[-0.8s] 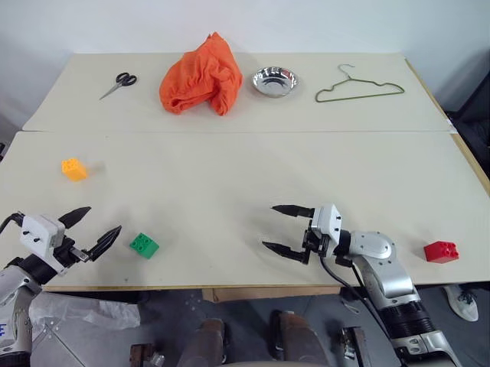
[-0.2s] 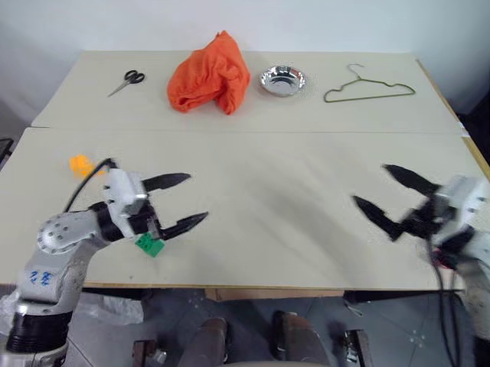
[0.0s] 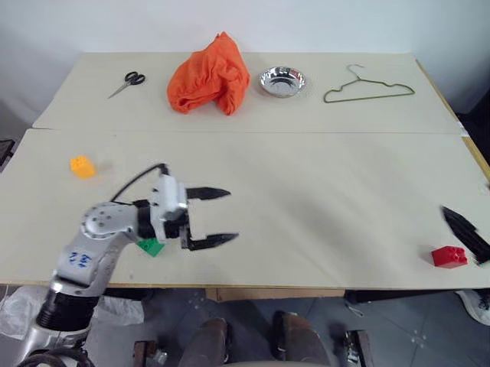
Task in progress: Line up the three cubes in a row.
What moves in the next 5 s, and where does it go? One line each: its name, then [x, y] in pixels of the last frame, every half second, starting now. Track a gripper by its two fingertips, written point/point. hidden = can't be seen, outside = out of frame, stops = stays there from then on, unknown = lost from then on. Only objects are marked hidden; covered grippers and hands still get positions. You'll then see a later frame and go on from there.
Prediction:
red cube: [449, 257] [445, 252] [444, 249] [443, 247] [386, 223] [306, 203] [287, 204] stops
left gripper: [231, 193]/[239, 234] [245, 208]/[250, 247] [245, 206]/[251, 245] [244, 204]/[251, 243] [235, 200]/[244, 238] [220, 200]/[231, 238] [211, 202]/[223, 240] [131, 221]/[153, 248] [72, 238]/[101, 257] [114, 233]/[137, 253] [143, 228]/[162, 242]
right gripper: [487, 185]/[440, 206] [488, 218]/[484, 249] [471, 226]/[463, 248] [453, 234]/[442, 246] [385, 215]/[376, 227] [302, 193]/[302, 211] [280, 191]/[284, 217] [294, 190]/[296, 223] [311, 192]/[310, 229] [304, 203]/[306, 245] [299, 214]/[303, 259]

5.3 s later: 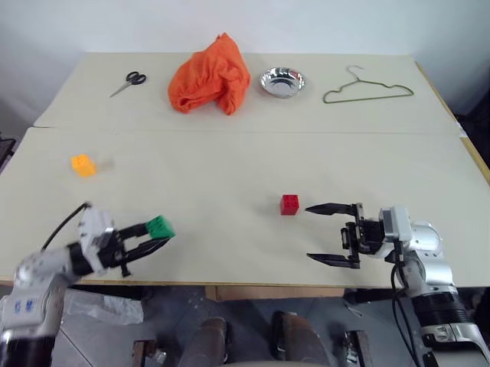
green cube: [160, 229] [211, 206] [240, 204] [240, 204] [240, 204] [240, 204] [235, 206] stops
yellow cube: [83, 165] [88, 164] [86, 164] [85, 164] [85, 164] [85, 164] [77, 167] [74, 167] [129, 188] [167, 199] [187, 200]
left gripper: [155, 225]/[171, 237] [208, 201]/[217, 216] [240, 197]/[244, 213] [152, 206]/[172, 218] [64, 215]/[100, 222] [29, 236]/[69, 220] [45, 158]/[74, 154] [61, 163]/[86, 162] [122, 179]/[135, 191] [166, 188]/[171, 204] [184, 186]/[187, 206]
right gripper: [305, 209]/[306, 255] [322, 216]/[318, 260] [333, 221]/[325, 265] [307, 200]/[299, 244] [282, 179]/[273, 222] [279, 166]/[267, 205] [283, 164]/[270, 202] [286, 169]/[270, 206] [301, 174]/[284, 211] [314, 182]/[296, 218] [320, 187]/[303, 224]

